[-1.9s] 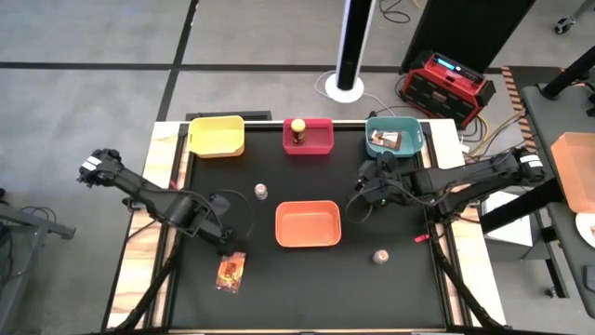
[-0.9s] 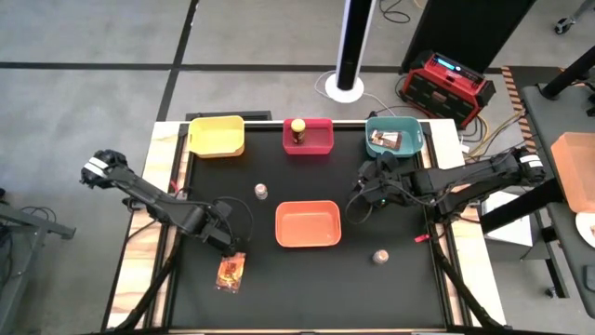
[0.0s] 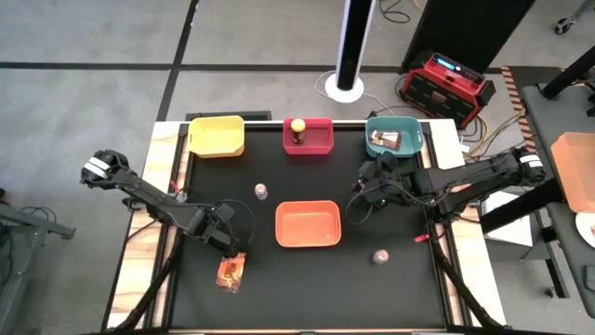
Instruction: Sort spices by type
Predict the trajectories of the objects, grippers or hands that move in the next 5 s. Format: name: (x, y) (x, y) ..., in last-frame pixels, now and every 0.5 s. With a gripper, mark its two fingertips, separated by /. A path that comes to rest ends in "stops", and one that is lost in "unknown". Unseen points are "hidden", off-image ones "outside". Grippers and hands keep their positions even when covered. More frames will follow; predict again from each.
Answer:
red-lidded spice tin: hidden (241, 228) hidden hidden hidden hidden hidden hidden (300, 220) stops
left gripper: (227, 243)/(237, 232) (235, 236)/(246, 221) (262, 222)/(270, 205) (290, 221)/(294, 202) (297, 222)/(301, 204) (299, 225)/(302, 207) (300, 226)/(302, 208) (300, 227)/(302, 209) (300, 228)/(302, 210) (299, 227)/(301, 203) (288, 220)/(293, 193)
right gripper: (356, 192)/(361, 170) (356, 192)/(361, 170) (366, 190)/(371, 167) (375, 190)/(377, 167) stops

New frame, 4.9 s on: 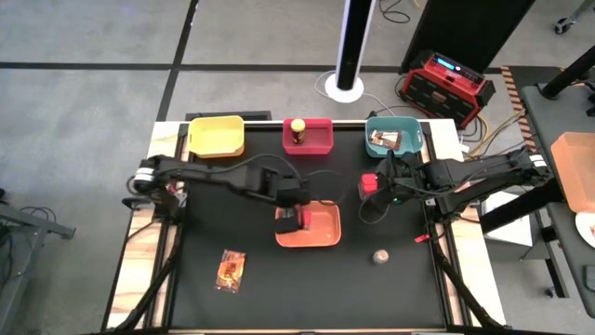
left gripper: (294, 218)/(298, 191) (263, 228)/(271, 202) (257, 223)/(265, 197) (253, 218)/(261, 193) (253, 209)/(260, 184) (252, 197)/(256, 173) (249, 195)/(252, 170) (246, 194)/(249, 170) stops
right gripper: (375, 190)/(377, 167) (366, 195)/(374, 173) (359, 197)/(373, 180) (353, 197)/(373, 183) (347, 191)/(370, 176) (345, 182)/(365, 167) (353, 180)/(367, 162) (365, 190)/(375, 170) (369, 194)/(378, 174) (365, 193)/(379, 178) (358, 189)/(379, 178)

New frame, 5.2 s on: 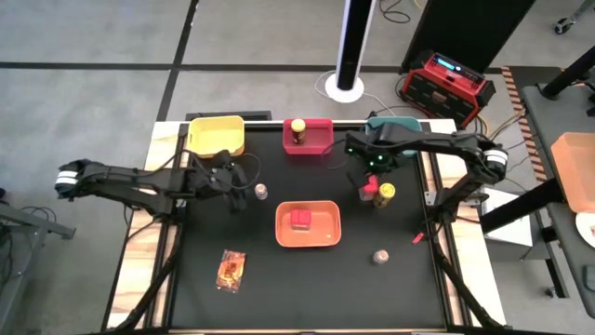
red-lidded spice tin: (368, 189) (368, 189) (367, 190) (365, 188) (360, 181) (351, 185) (337, 202) (326, 215) (322, 219) stops
left gripper: (244, 192)/(247, 167) (235, 189)/(233, 168) (233, 187)/(234, 171) stops
right gripper: (356, 188)/(379, 178) (356, 190)/(378, 178) (356, 191)/(376, 180) (357, 190)/(373, 179) (352, 184)/(367, 172) (345, 191)/(357, 174) (333, 209)/(340, 191) (322, 222)/(327, 204) (320, 226)/(323, 208) stops

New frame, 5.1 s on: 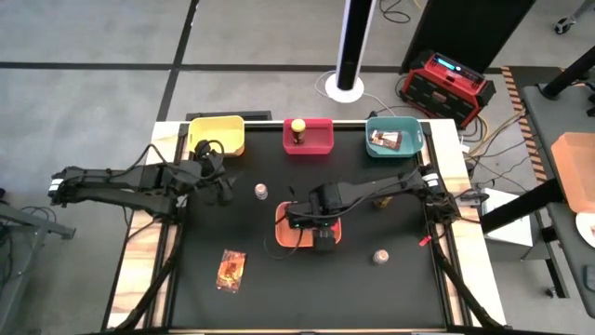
right gripper: (322, 230)/(324, 212) (322, 230)/(324, 212) (320, 228)/(323, 210) (318, 227)/(321, 209) (316, 227)/(318, 205) (316, 229)/(315, 206) (317, 232)/(315, 210) (316, 230)/(315, 208) (313, 227)/(313, 207) (310, 229)/(309, 209) (304, 229)/(303, 210)

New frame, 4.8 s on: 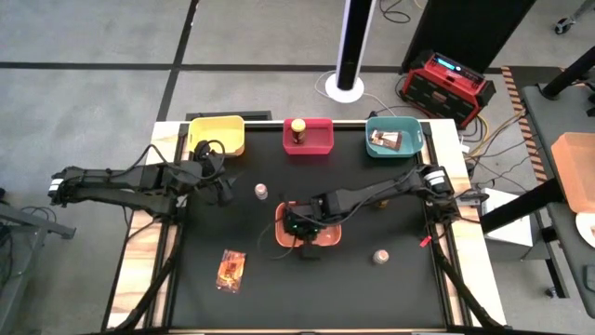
left gripper: (234, 187)/(237, 172) (236, 186)/(238, 171) (236, 186)/(238, 171) (238, 185)/(240, 170) (244, 186)/(244, 167) (271, 197)/(270, 191) (285, 218)/(284, 214) (297, 219)/(297, 215) (297, 211)/(296, 208) (300, 220)/(299, 216) (302, 220)/(301, 216)
right gripper: (304, 230)/(303, 210) (305, 229)/(304, 209) (306, 229)/(305, 209) (321, 223)/(318, 202) (347, 213)/(351, 190) (360, 217)/(373, 201) stops

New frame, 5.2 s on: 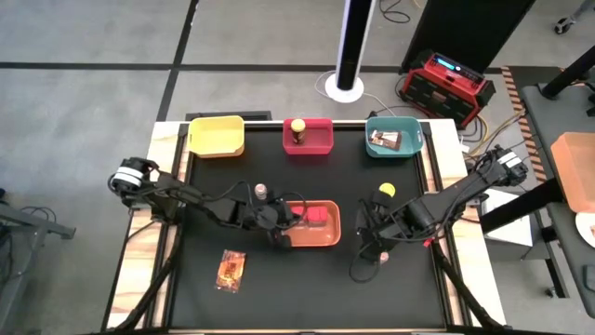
pink salt shaker: (380, 257) hidden hidden hidden hidden hidden hidden (365, 229) (337, 190) (317, 185) (310, 186)
left gripper: (302, 220)/(301, 216) (295, 214)/(294, 210) (289, 208)/(288, 205) (283, 203)/(282, 200) (278, 198)/(277, 195) (277, 197)/(276, 195) (277, 197)/(276, 195) (277, 199)/(277, 193) (276, 203)/(279, 185) (285, 208)/(282, 183) (288, 209)/(283, 182)
right gripper: (360, 215)/(375, 201) (366, 232)/(384, 217) (372, 250)/(392, 234) (372, 256)/(393, 244) (369, 261)/(391, 252) (371, 261)/(388, 253) (372, 258)/(385, 248) (362, 234)/(373, 222) (337, 197)/(344, 184) (319, 192)/(323, 179) (313, 193)/(317, 180)

